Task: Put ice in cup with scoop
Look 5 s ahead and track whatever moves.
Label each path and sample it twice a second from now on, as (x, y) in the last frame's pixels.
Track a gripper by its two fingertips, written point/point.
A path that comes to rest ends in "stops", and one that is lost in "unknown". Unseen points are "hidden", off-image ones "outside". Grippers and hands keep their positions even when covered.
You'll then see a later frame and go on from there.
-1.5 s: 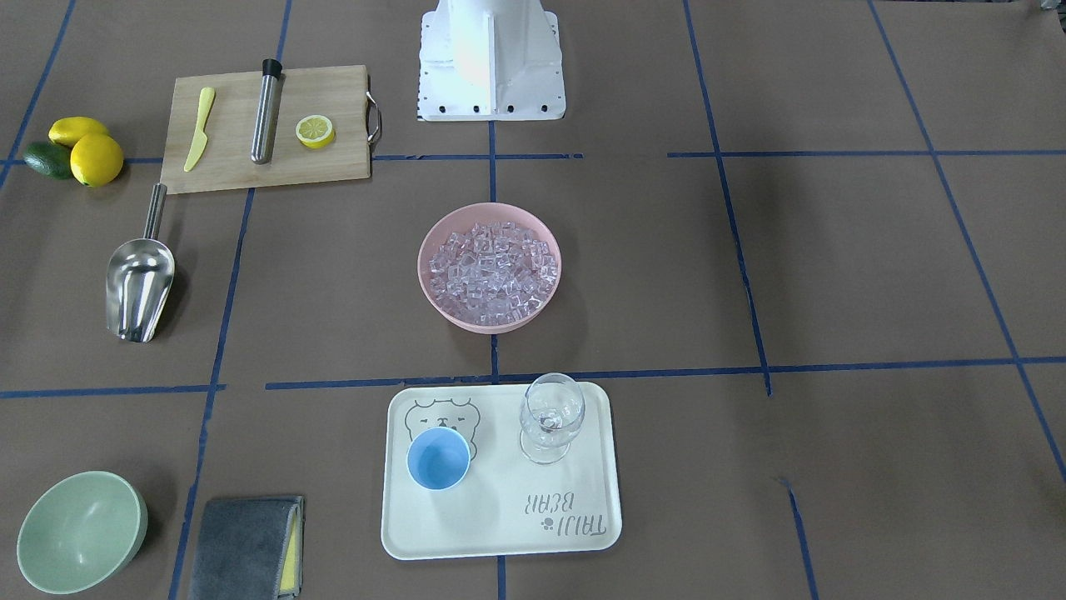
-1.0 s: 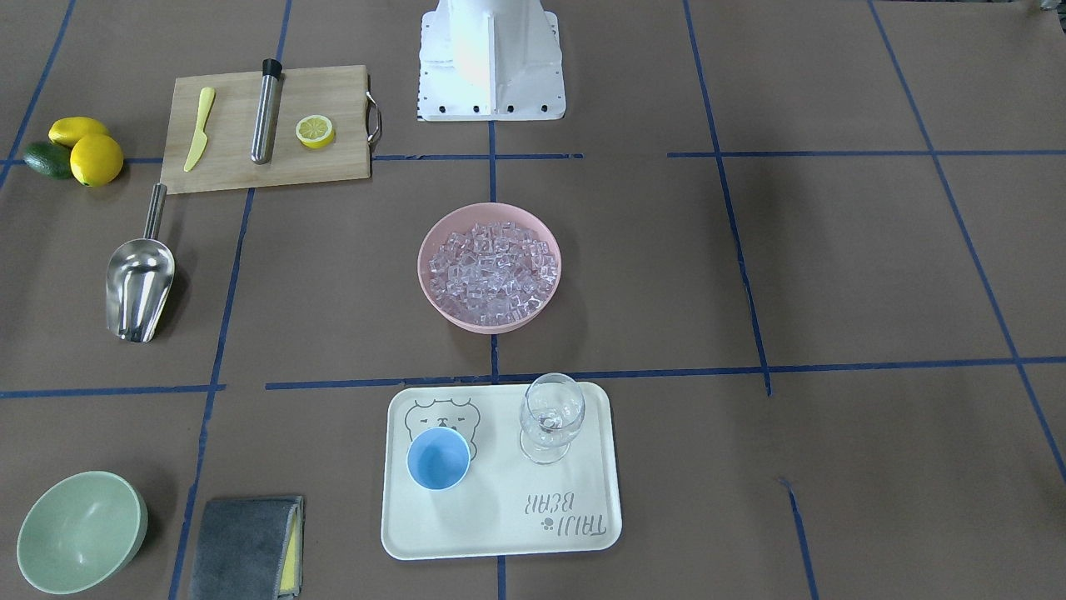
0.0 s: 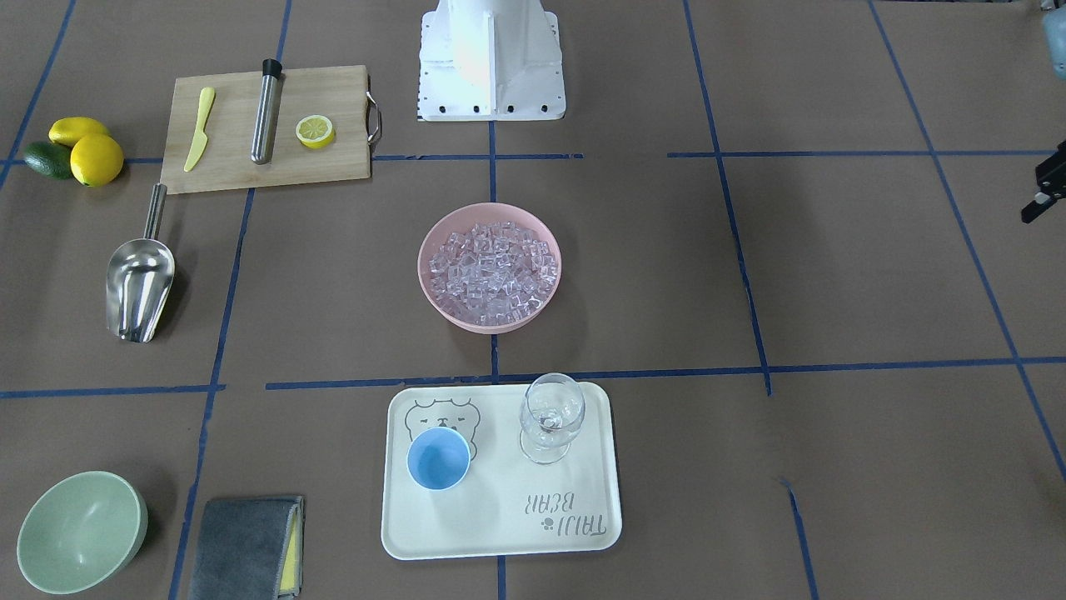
metal scoop: (142, 278) (142, 278) (142, 278) (142, 278) (142, 278) (142, 278) (142, 278) (142, 278) (131, 279) (111, 280) (91, 281)
robot's left gripper: outside/(1026, 220) (918, 274)/(863, 223) (810, 283)/(767, 228) (775, 288)/(735, 231) (763, 287)/(725, 230) (750, 284)/(713, 227) (732, 280)/(696, 224) (721, 280)/(685, 226) (719, 278)/(683, 223) (717, 274)/(681, 219) (712, 269)/(676, 213)
robot's right gripper: outside outside outside (91, 227)/(27, 230) (147, 210)/(87, 216) (185, 211)/(129, 211) (196, 226)/(146, 224) (185, 226)/(150, 224) (171, 222)/(158, 221) (158, 220)/(145, 220) (138, 215)/(125, 215)

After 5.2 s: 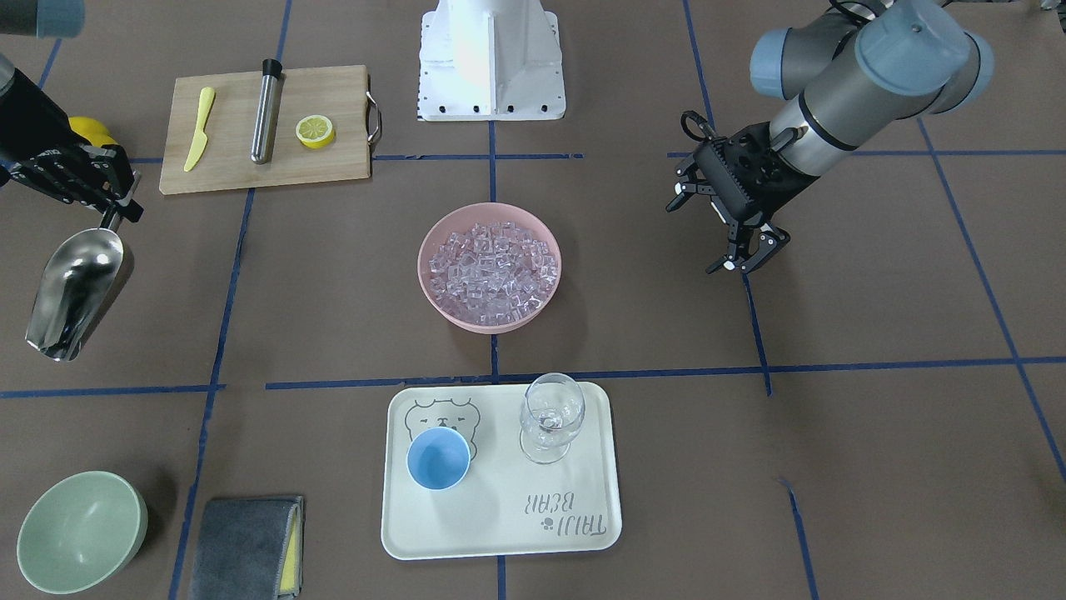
metal scoop: (82, 282) (104, 288) (125, 294) (149, 291) (179, 280) (211, 266) (243, 252) (276, 235) (308, 223) (338, 221) (369, 231)
robot's left gripper: (711, 269)/(675, 213) (709, 269)/(674, 213) (709, 270)/(673, 214) (704, 273)/(670, 217) (682, 287)/(653, 232) (654, 279)/(630, 226) (624, 271)/(607, 219) (594, 276)/(584, 227) (583, 287)/(574, 238) (572, 292)/(560, 242) (572, 292)/(560, 241)
robot's right gripper: (140, 218)/(126, 220) (131, 233)/(115, 236) (139, 242)/(122, 247) (132, 243)/(116, 251) (108, 247)/(93, 259) (111, 238)/(99, 252) (165, 225)/(156, 239) (197, 207)/(190, 221) (225, 196)/(219, 209) (258, 192)/(253, 205) (289, 206)/(285, 220)

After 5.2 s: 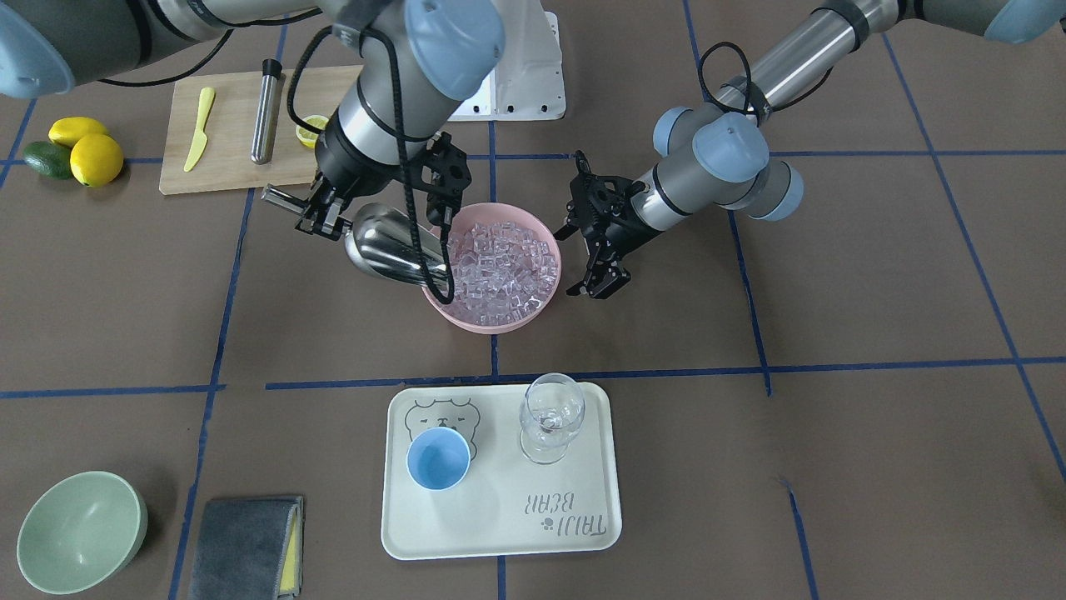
metal scoop: (385, 240) (387, 241) (389, 241) (391, 242) (403, 247) (415, 253) (427, 256) (432, 261) (437, 265) (433, 272) (433, 277)
robot's right gripper: (308, 213)/(304, 228) (327, 213)/(325, 227) (324, 215)/(323, 229) (330, 217)/(330, 231) (340, 221)/(340, 235) (353, 232)/(353, 246) (363, 242)/(363, 256) (370, 245)/(370, 258) (373, 259)/(374, 271) (361, 272)/(361, 284) (370, 283)/(370, 295)

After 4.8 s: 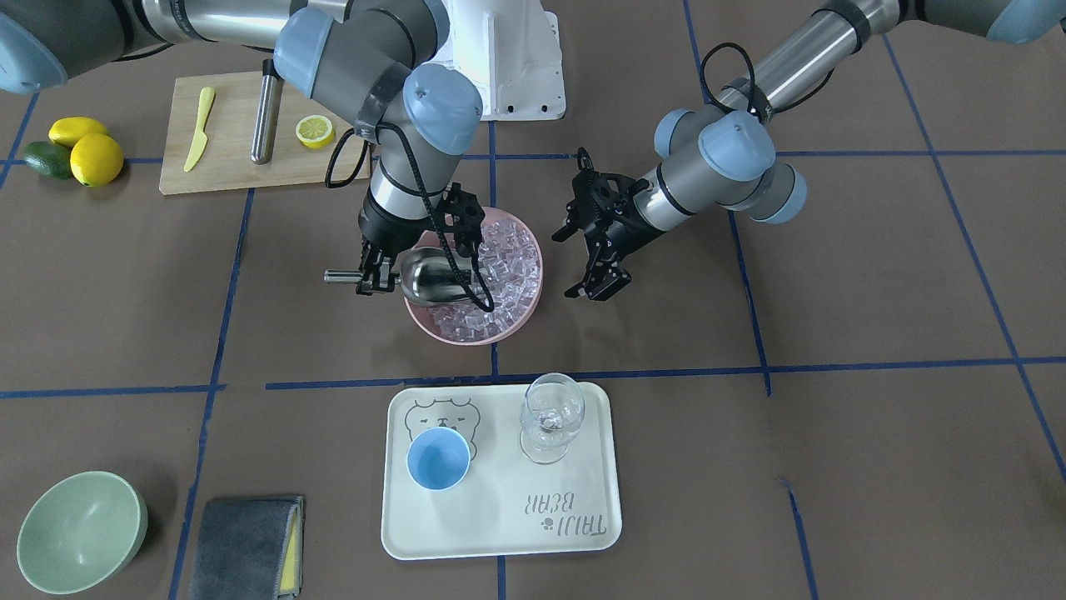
metal scoop: (428, 277) (443, 279) (456, 279) (466, 275) (463, 272) (420, 285) (350, 311) (318, 343) (317, 372) (344, 379) (380, 377)
pink bowl of ice: (473, 277) (477, 276) (482, 275) (488, 277) (494, 277) stops
portion of clear ice cubes: (481, 277) (487, 277) (492, 276) (495, 273) (487, 271) (439, 288) (364, 319) (331, 354) (330, 384) (358, 394) (395, 397)
robot's left gripper: (569, 293)/(558, 242) (569, 293)/(558, 242) (571, 295)/(560, 244) (572, 296)/(560, 245) (576, 298)/(563, 247) (621, 314)/(603, 263) (729, 352)/(693, 302) (860, 358)/(798, 311) (986, 349)/(904, 309) (1043, 340)/(952, 305) (1053, 335)/(960, 300)
robot's right gripper: (364, 279)/(365, 291) (381, 287)/(380, 298) (394, 289)/(393, 300) (398, 287)/(397, 298) (396, 281)/(394, 294) (358, 282)/(354, 296) (288, 292)/(279, 306) (254, 301)/(242, 314) (264, 321)/(251, 332) (299, 314)/(285, 324) (328, 305)/(315, 315)

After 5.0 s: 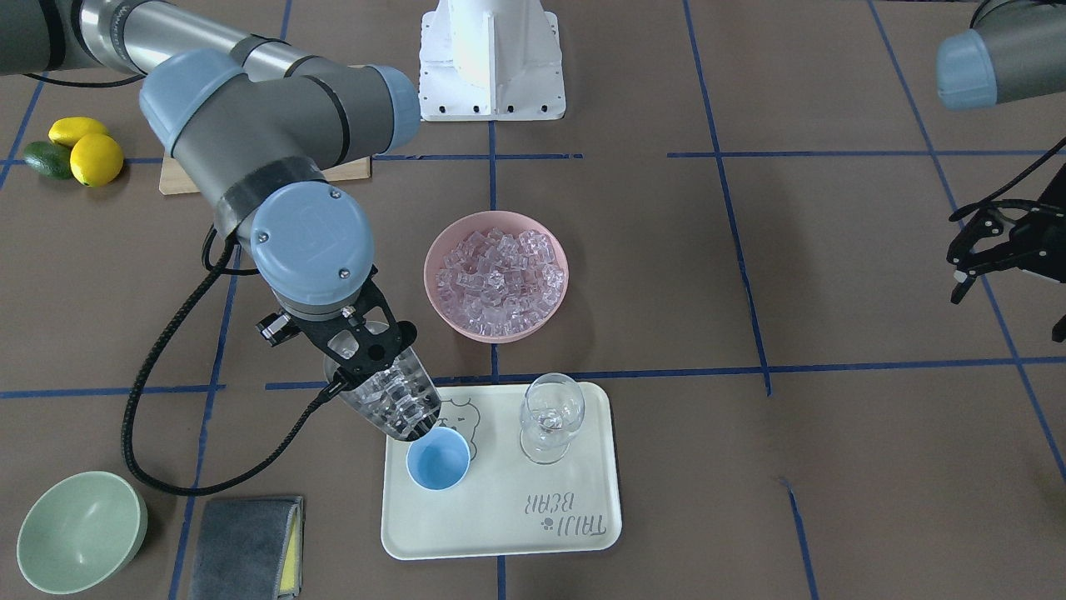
metal scoop: (380, 377) (382, 379) (385, 382) (386, 383) (383, 383) (380, 383) (377, 376) (373, 366) (366, 358) (352, 357) (338, 356)
portion of clear ice cubes: (395, 397) (400, 405) (404, 412) (409, 420) (413, 427) (417, 433) (421, 437) (424, 439) (428, 442) (434, 450) (440, 458)
robot's left gripper: (1053, 335)/(960, 300) (1053, 336)/(960, 301) (1047, 334)/(955, 298) (1045, 334)/(954, 298) (1045, 334)/(954, 298) (1043, 334)/(951, 297) (1028, 329)/(941, 290) (1036, 328)/(947, 290) stops
robot's right gripper: (328, 305)/(314, 315) (336, 304)/(321, 314) (340, 299)/(325, 308) (342, 293)/(327, 301) (336, 287)/(320, 295) (340, 288)/(324, 296) (339, 283)/(323, 290) (333, 275)/(317, 283) (336, 264)/(319, 272) (338, 260)/(321, 268) (322, 261)/(305, 269)

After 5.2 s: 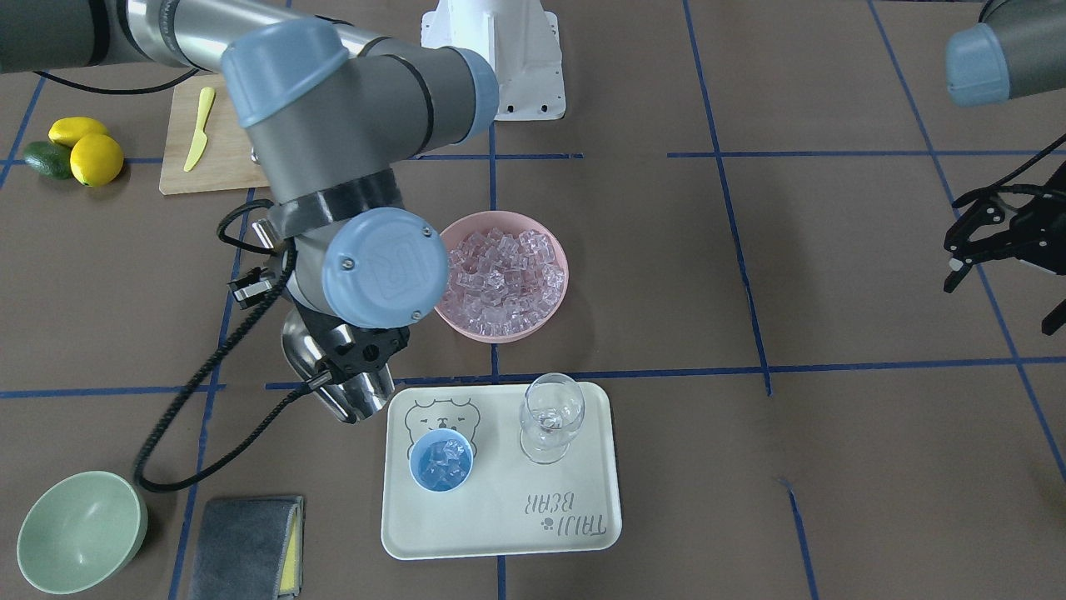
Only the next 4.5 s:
metal scoop: (331, 355) (219, 325) (96, 288) (62, 278) (53, 275) (83, 277) (119, 280) (142, 282) stops
robot's left gripper: (1042, 328)/(952, 289) (1040, 324)/(951, 286) (1034, 324)/(946, 286) (1040, 321)/(952, 286) (1046, 321)/(960, 288) (1048, 324)/(962, 292) (1049, 326)/(963, 293) (1049, 327)/(963, 294) (1052, 327)/(966, 295) outside/(980, 294)
robot's right gripper: (291, 261)/(275, 269) (180, 214)/(161, 221) (80, 192)/(58, 196) (75, 194)/(55, 196) (89, 212)/(73, 213) (138, 217)/(124, 218) (169, 222)/(155, 223) (167, 223)/(153, 223) (178, 222)/(129, 223) (112, 250)/(47, 250)

